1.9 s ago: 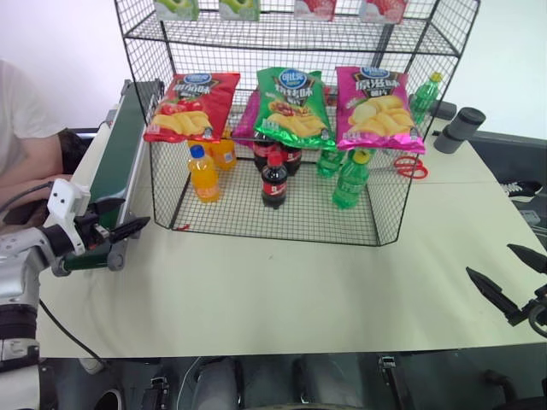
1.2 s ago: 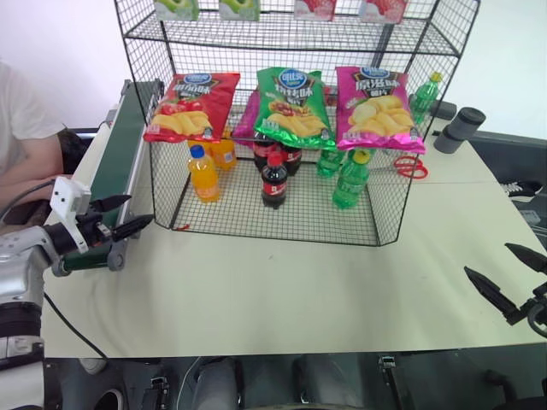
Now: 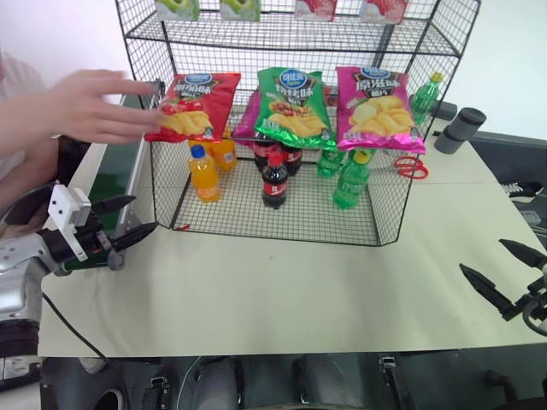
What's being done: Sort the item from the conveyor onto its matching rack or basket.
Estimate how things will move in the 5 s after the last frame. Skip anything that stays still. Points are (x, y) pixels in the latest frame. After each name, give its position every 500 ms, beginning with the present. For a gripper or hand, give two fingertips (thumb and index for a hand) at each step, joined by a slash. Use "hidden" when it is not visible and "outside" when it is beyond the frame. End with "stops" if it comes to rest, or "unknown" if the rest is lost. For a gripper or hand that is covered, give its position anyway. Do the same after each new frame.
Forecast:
green chip bag: (294, 108) (186, 104) (78, 100) (16, 128) (74, 85) (119, 92) (118, 102) (114, 99) (110, 45) (133, 101) (126, 116)
left gripper: (137, 197)/(159, 223) (138, 198)/(160, 223) (139, 198)/(162, 224) (140, 198)/(163, 224) (140, 202)/(163, 226) (134, 194)/(158, 215) (118, 187)/(148, 213) (91, 177)/(128, 208) (87, 174)/(124, 206) (89, 182)/(124, 214) (57, 211)/(95, 238)
right gripper: (459, 264)/(498, 239) (457, 263)/(496, 239) (454, 263)/(493, 239) (452, 261)/(490, 237) (446, 258)/(484, 234) (445, 259)/(482, 235) (426, 252)/(460, 226) (398, 243)/(426, 215) (392, 245)/(419, 217) (389, 247)/(416, 219) (349, 251)/(370, 220)
hand on the left: (124, 74)/(156, 88) (81, 80)/(104, 95) (38, 85)/(53, 102) (16, 121)/(33, 135) (24, 161)/(32, 172) (19, 184)/(25, 200) (21, 177)/(27, 191) (69, 132)/(75, 142) (103, 60)/(113, 64) (113, 120)/(125, 122) (77, 137)/(85, 141)
hand on the right: outside outside outside outside (62, 77)/(87, 80) (91, 88)/(110, 108) (94, 108)/(108, 123) outside (52, 169)/(58, 183) (27, 202)/(24, 219) outside

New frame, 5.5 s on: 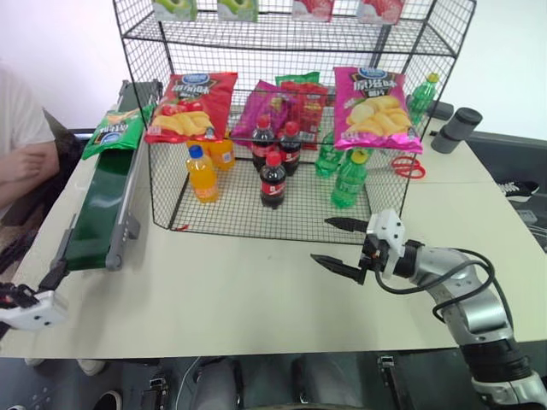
green chip bag: (118, 132) (111, 149) (106, 169) (99, 191) (92, 213) (87, 231) (87, 233) (87, 201) (126, 202) (200, 208) (260, 211)
left gripper: (26, 239)/(66, 261) (49, 237)/(77, 264) (50, 247)/(79, 273) (50, 246)/(80, 272) (51, 243)/(81, 269) (55, 232)/(81, 263) (71, 232)/(77, 243) (67, 207)/(73, 216) (111, 209)/(111, 214) (185, 211)/(182, 214) (235, 207)/(231, 210)
right gripper: (310, 255)/(324, 220) (310, 253)/(324, 219) (308, 250)/(322, 216) (307, 249)/(322, 215) (306, 250)/(322, 216) (305, 250)/(321, 216) (306, 251)/(321, 218) (308, 251)/(324, 217) (319, 247)/(335, 213) (361, 252)/(372, 223) (370, 259)/(375, 230)
hand on the left: (41, 155)/(45, 160) (36, 155)/(41, 161) (38, 156)/(42, 162) (21, 154)/(26, 159) outside outside outside outside outside outside outside

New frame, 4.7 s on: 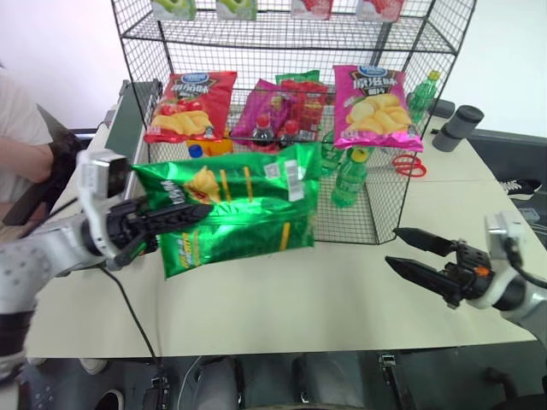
green chip bag: (232, 207) (278, 214) (293, 226) (297, 227) (309, 207) (331, 136) (328, 93) (316, 97) (295, 90) (275, 96) (263, 97)
left gripper: (214, 208)/(210, 210) (249, 207)/(245, 209) (262, 220)/(258, 221) (262, 223)/(256, 222) (255, 220)/(247, 209) (237, 212)/(225, 187) (243, 193)/(215, 166) (247, 185)/(215, 160) (246, 182)/(214, 158) (247, 182)/(214, 159) (249, 186)/(216, 162)
right gripper: (385, 258)/(393, 231) (360, 261)/(363, 230) (326, 265)/(341, 244) (319, 259)/(327, 251) (325, 234)/(329, 231) (348, 165)/(354, 163) (355, 98)/(360, 105) (335, 103)/(340, 108) (315, 95)/(318, 100) (300, 76)/(291, 92) (282, 58)/(251, 97)

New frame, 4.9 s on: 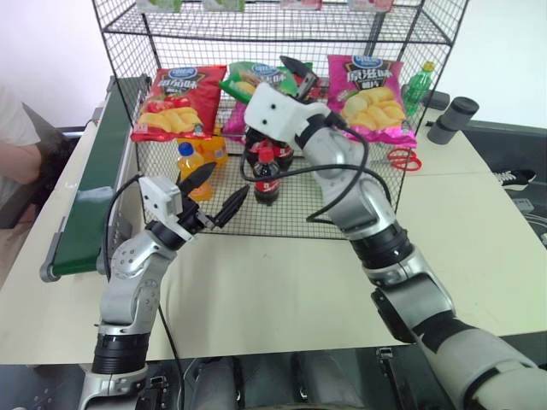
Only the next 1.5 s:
left gripper: (250, 185)/(216, 161) (249, 187)/(216, 163) (248, 190)/(215, 165) (223, 204)/(198, 173)
right gripper: (280, 56)/(250, 96) (291, 65)/(255, 102) (302, 73)/(260, 109) (388, 178)/(351, 214)

